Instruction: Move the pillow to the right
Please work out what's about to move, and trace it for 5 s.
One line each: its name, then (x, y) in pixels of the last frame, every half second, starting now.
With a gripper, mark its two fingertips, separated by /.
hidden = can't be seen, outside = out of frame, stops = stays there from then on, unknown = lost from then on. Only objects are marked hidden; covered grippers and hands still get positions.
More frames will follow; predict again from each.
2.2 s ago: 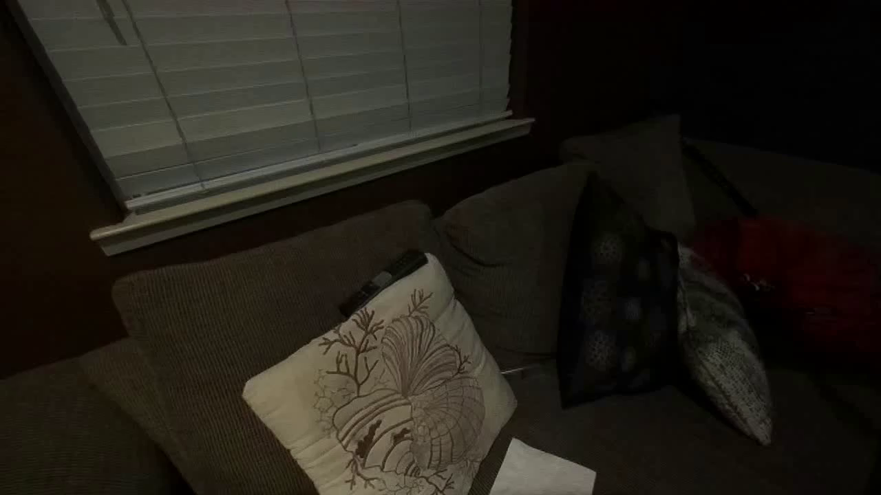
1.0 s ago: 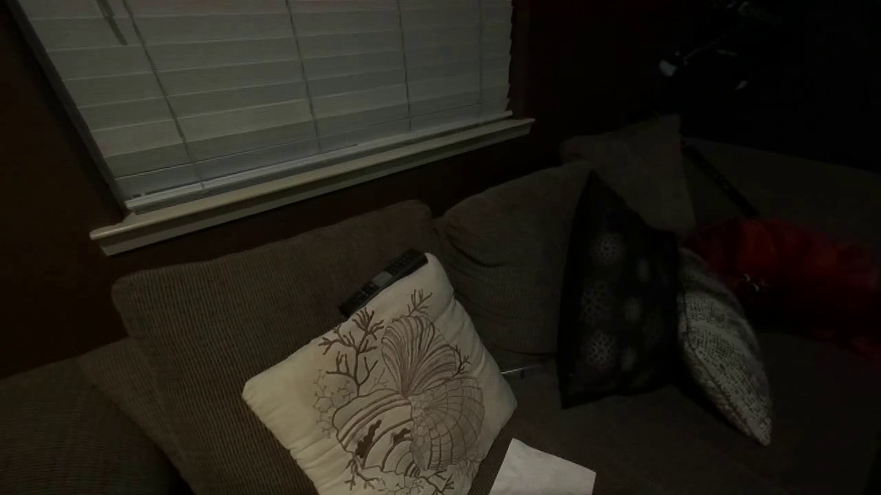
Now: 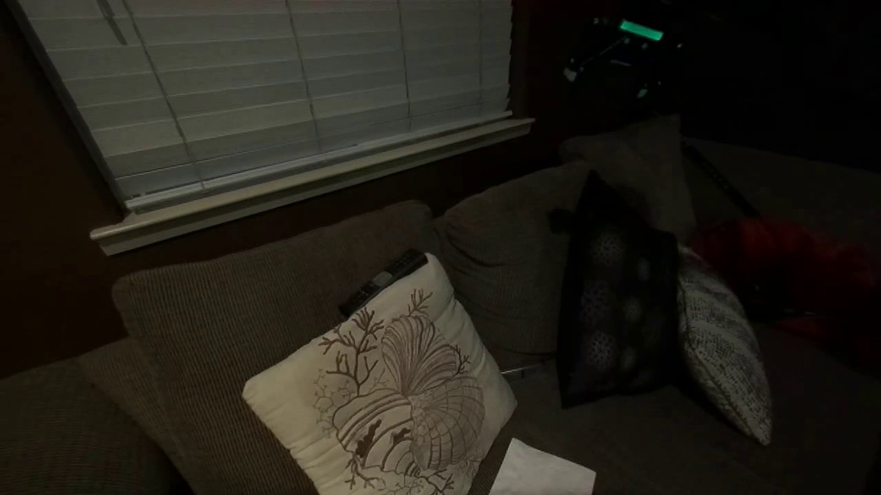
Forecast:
gripper: (619, 110)/(567, 99) (528, 157)/(477, 144) (512, 163)/(461, 150) (502, 200)/(452, 189) (477, 226)/(433, 215) (475, 230)/(438, 217) (461, 254)/(429, 237) (464, 253)/(433, 236) (439, 251)/(409, 230) (419, 267)/(391, 243) (430, 274)/(406, 250)

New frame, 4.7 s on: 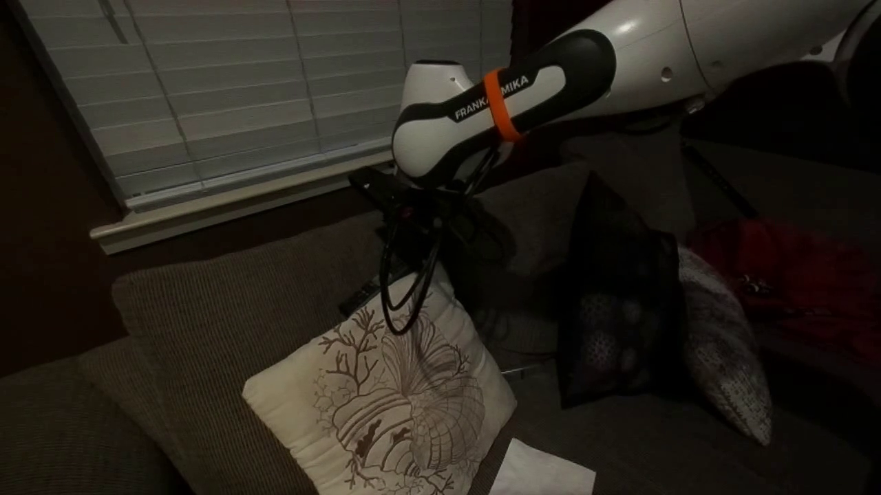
gripper: (423, 271)/(398, 247) (437, 279)/(414, 255) (436, 277)/(411, 254) (425, 262)/(399, 238) (411, 265)/(392, 247) (405, 261)/(400, 257) (399, 246)/(399, 246) (404, 258)/(395, 250) (432, 272)/(407, 255) (448, 275)/(419, 257) (452, 287)/(431, 274)

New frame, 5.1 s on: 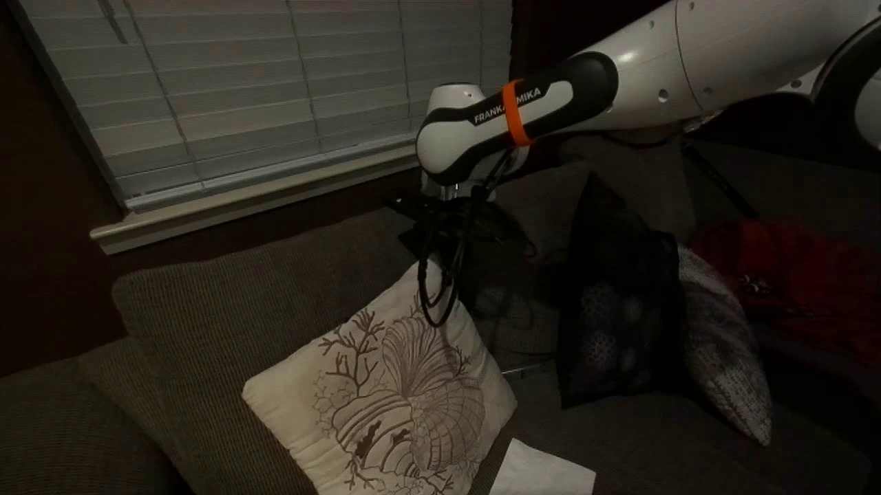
white seashell-print pillow: (390, 401) (388, 401) (381, 386) (333, 373) (316, 363) (358, 337) (380, 313) (476, 230) (618, 186) (638, 181) (729, 210)
gripper: (448, 285)/(432, 274) (435, 281)/(431, 278) (381, 247)/(376, 244) (329, 222)/(324, 218) (331, 219)/(327, 214) (381, 200)/(377, 194) (404, 181)/(400, 176) (495, 70)/(492, 64) outside outside outside

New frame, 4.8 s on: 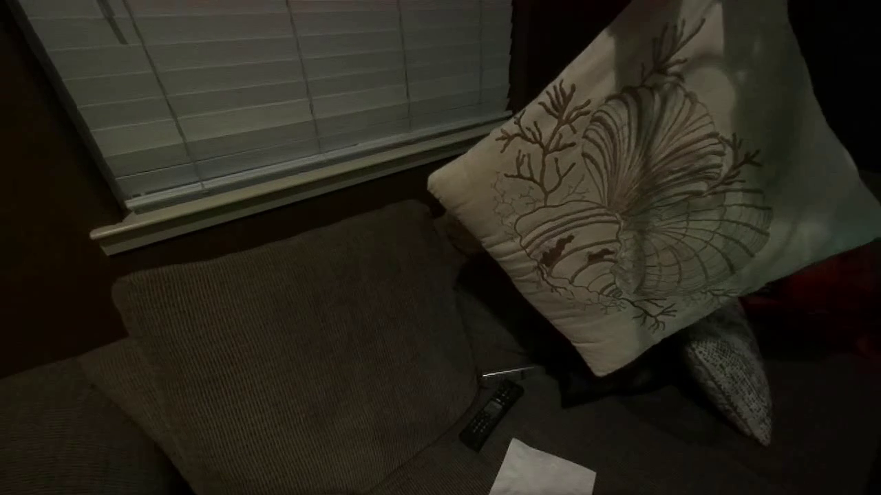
white seashell-print pillow: (666, 166) (811, 266) (798, 242) (824, 259) (850, 277) (872, 291) (844, 258) (866, 284) (857, 285) (817, 265) (810, 275)
gripper: outside outside outside outside outside outside outside outside outside outside/(871, 139) outside/(877, 161)

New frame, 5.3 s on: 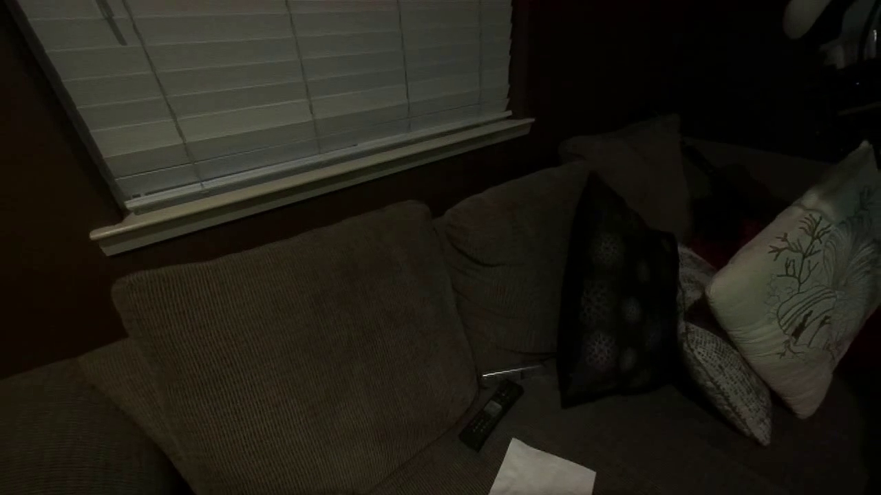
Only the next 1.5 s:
white seashell-print pillow: (807, 281) (786, 282) (764, 283) (750, 283)
gripper: (880, 168)/(870, 170) (798, 173)/(790, 174) (743, 171)/(722, 172) (775, 169)/(729, 172)

